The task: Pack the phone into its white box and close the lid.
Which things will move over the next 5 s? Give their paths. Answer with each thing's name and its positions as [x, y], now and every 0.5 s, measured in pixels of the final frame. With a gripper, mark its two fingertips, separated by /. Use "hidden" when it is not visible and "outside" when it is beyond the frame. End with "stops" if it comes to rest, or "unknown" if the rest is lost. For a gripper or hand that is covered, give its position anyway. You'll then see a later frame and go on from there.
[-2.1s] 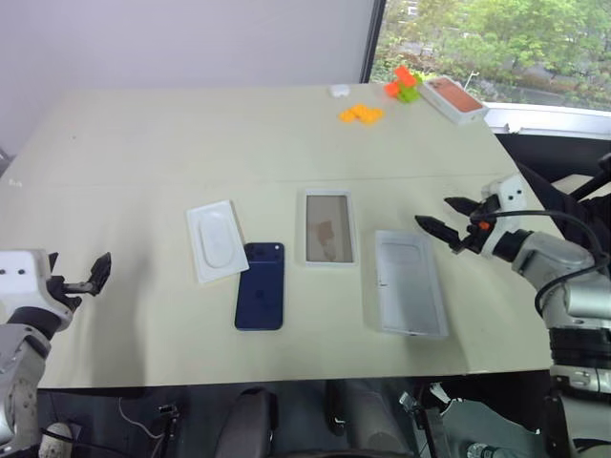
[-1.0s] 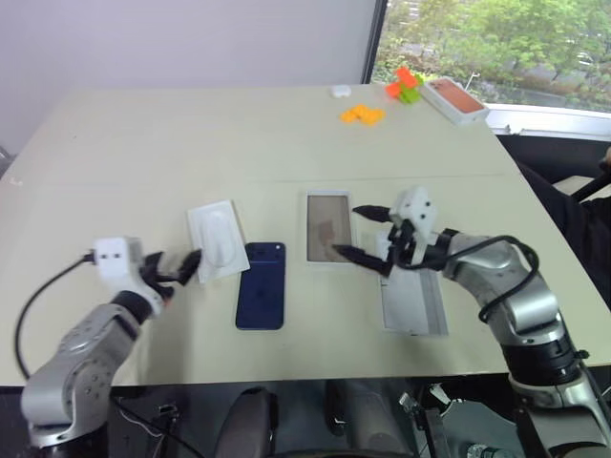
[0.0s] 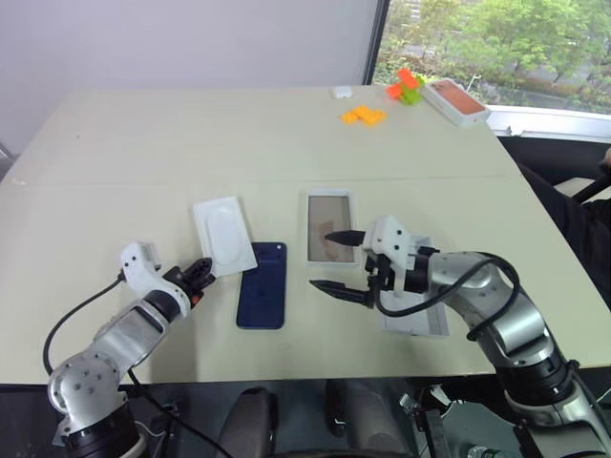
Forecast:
white moulded insert tray: [224, 237] [224, 222] [276, 201] [324, 216] [330, 216] [334, 220] [337, 220] [335, 225] [332, 225] stops
left gripper: [211, 260]/[214, 275] [206, 243]/[206, 247] [255, 221]/[254, 227] [304, 228]/[307, 239] [310, 227]/[316, 239] [314, 231]/[322, 243] [319, 229]/[324, 243] [302, 223]/[295, 232] [229, 210]/[207, 210] [251, 267]/[234, 253] [246, 276]/[225, 263]
right gripper: [309, 281]/[324, 237] [309, 285]/[322, 240] [323, 288]/[334, 243] [354, 277]/[370, 234] [351, 277]/[370, 234] [350, 277]/[368, 235] [350, 277]/[368, 235] [347, 264]/[362, 227] [337, 212]/[339, 207] [331, 220]/[333, 217] [322, 236]/[324, 233]

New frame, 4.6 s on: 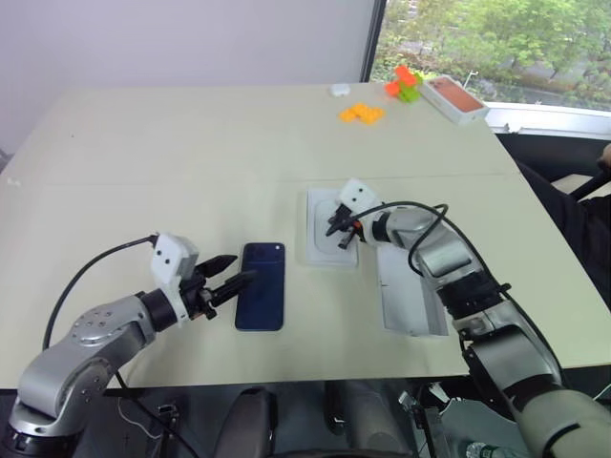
left gripper: [257, 273]/[239, 256] [242, 277]/[221, 265] [228, 281]/[203, 275] [220, 287]/[192, 286] [243, 285]/[221, 289] [259, 282]/[239, 291] [263, 279]/[244, 291] [268, 275]/[249, 289] [268, 271]/[250, 287] [274, 267]/[255, 285] [277, 268]/[257, 285]
right gripper: [328, 222]/[330, 219] [319, 240]/[321, 238] [310, 258]/[312, 256] [297, 278]/[299, 275] [286, 280]/[287, 277] [280, 281]/[281, 278] [284, 277]/[285, 274] [289, 272]/[290, 269] [289, 273]/[290, 270] [284, 277]/[285, 275] [274, 282]/[275, 279]

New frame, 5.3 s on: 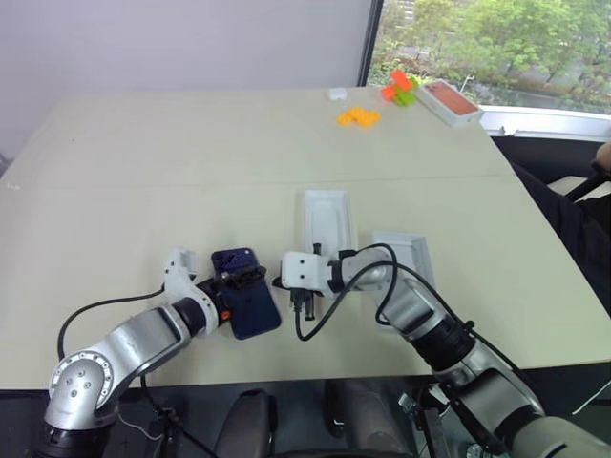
white moulded insert tray: [327, 227] [329, 225] [331, 224] [330, 224] [330, 224] [332, 224] [330, 248] [328, 259] stops
dark blue phone: [245, 293] [254, 286] [234, 261] [246, 255] [249, 257] [249, 254] [249, 251] [281, 242] [321, 251] [324, 255] [331, 256]
white box base with brown interior: [327, 230] [329, 228] [331, 227] [330, 227] [330, 227] [332, 227] [330, 251] [328, 261] stops
left gripper: [265, 270]/[246, 286] [251, 281]/[245, 288] [233, 257]/[229, 263] [248, 250]/[243, 258] [252, 252]/[245, 260] [250, 250]/[244, 258] [252, 246]/[245, 254] [281, 240]/[275, 248] [322, 247]/[316, 252] [326, 250]/[320, 256] [333, 251]/[327, 257]
right gripper: [272, 283]/[273, 281] [273, 283]/[274, 281] [299, 271]/[301, 268] [322, 261]/[327, 239] [327, 268]/[329, 252] [327, 242]/[329, 239] [319, 277]/[321, 274] [325, 278]/[327, 275] [369, 281]/[370, 278] [370, 274]/[371, 272] [370, 273]/[371, 271]

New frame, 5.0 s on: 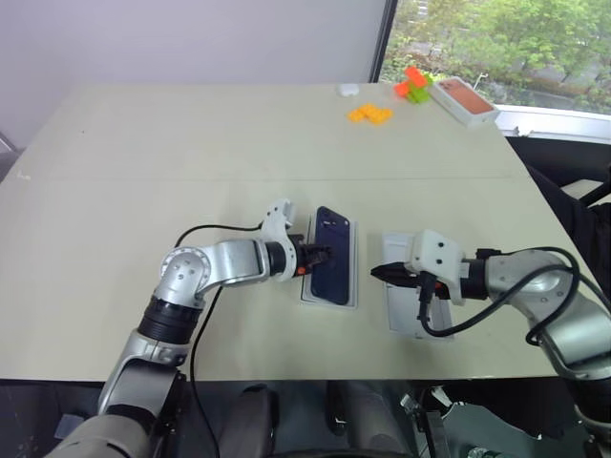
left gripper: [333, 251]/[327, 257] [337, 242]/[320, 251] [310, 223]/[304, 230] [259, 225]/[255, 230] [258, 244]/[254, 249] [263, 247]/[260, 251] [266, 259]/[264, 261] [266, 265]/[264, 267] [269, 271]/[266, 273] [278, 278]/[275, 280] [286, 286]/[283, 288]
right gripper: [370, 273]/[371, 271] [369, 273]/[370, 271] [367, 273]/[368, 270] [345, 253]/[346, 250] [325, 246]/[326, 243] [312, 241]/[314, 238] [305, 238]/[307, 235] [306, 238]/[308, 235] [324, 237]/[327, 234] [344, 244]/[352, 238] [363, 251]/[377, 242]

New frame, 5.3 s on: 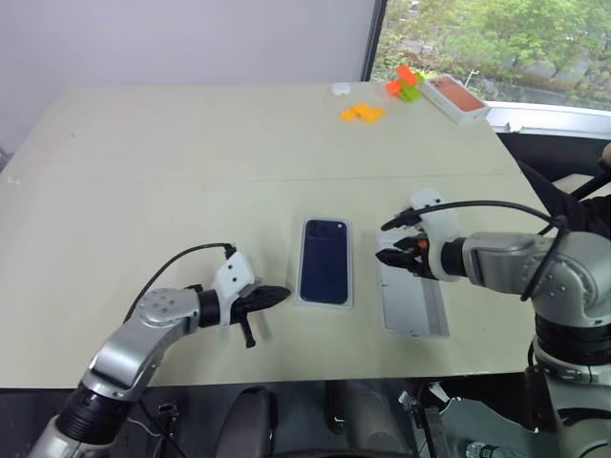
white box lid with blue phone picture: [411, 283] [410, 283] [411, 284] [409, 275] [367, 239] [276, 202] [277, 250] [290, 253] [308, 265] [301, 266] [300, 266]
left gripper: [291, 291]/[288, 293] [300, 294]/[297, 296] [286, 290]/[284, 292] [278, 287]/[275, 289] [267, 278]/[264, 280] [243, 258]/[240, 260] [240, 257]/[237, 259] [278, 253]/[275, 255] [305, 255]/[302, 257] [257, 219]/[254, 222] [262, 256]/[259, 258]
right gripper: [375, 255]/[392, 244] [373, 259]/[391, 249] [368, 270]/[384, 264] [366, 270]/[377, 270] [339, 232]/[347, 238] [272, 180]/[284, 195] [268, 231]/[280, 243] [310, 194]/[318, 198] [348, 229]/[366, 216] [351, 238]/[368, 219] [346, 240]/[353, 233]

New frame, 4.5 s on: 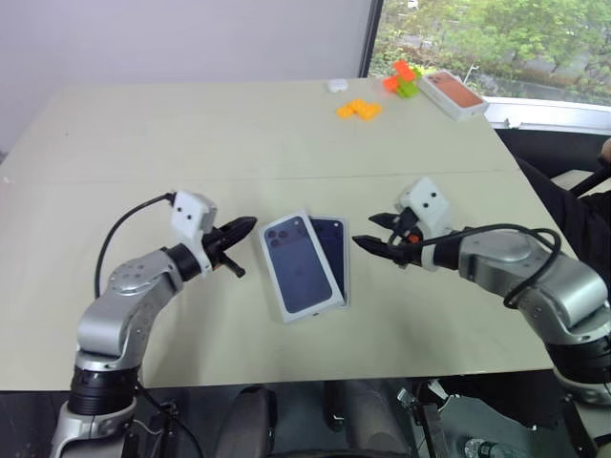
white box lid with blue phone picture: [301, 266] [300, 266] [305, 262] [313, 254] [317, 251] [323, 248] [321, 250] [320, 252] [318, 254] stops
left gripper: [257, 219]/[254, 222] [262, 256]/[259, 258] [274, 261]/[272, 264] [286, 248]/[284, 251] [289, 245]/[287, 248] [293, 244]/[291, 247] [292, 245]/[290, 248] [292, 246]/[290, 249] [290, 250]/[288, 252] [289, 248]/[286, 250] [290, 232]/[287, 235]
right gripper: [351, 238]/[368, 219] [346, 240]/[353, 233] [340, 247]/[342, 244] [342, 250]/[343, 247] [344, 245]/[345, 242] [347, 240]/[348, 238] [347, 244]/[348, 241] [347, 247]/[348, 244] [346, 249]/[347, 246] [352, 244]/[353, 241] [343, 255]/[345, 252]

